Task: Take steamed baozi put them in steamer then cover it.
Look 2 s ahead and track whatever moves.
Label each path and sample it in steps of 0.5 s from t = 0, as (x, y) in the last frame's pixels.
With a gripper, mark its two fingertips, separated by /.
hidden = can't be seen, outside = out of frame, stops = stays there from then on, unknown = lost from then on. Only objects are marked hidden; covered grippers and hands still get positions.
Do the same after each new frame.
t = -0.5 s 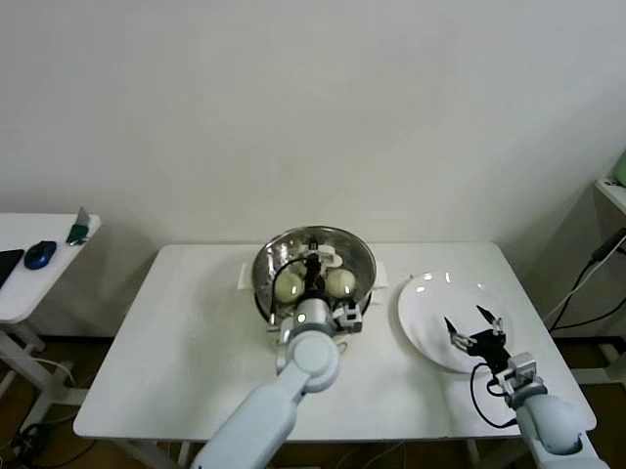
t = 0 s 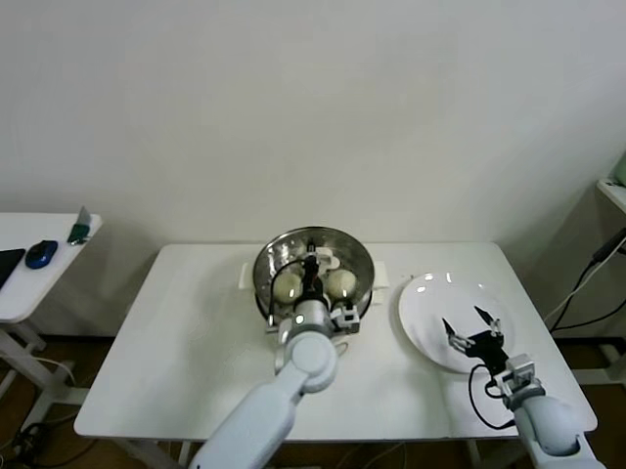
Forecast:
robot's left gripper: (313, 240)/(313, 242) (313, 239)/(314, 244) (304, 233)/(308, 256) (279, 235)/(291, 264) (176, 262)/(213, 282)

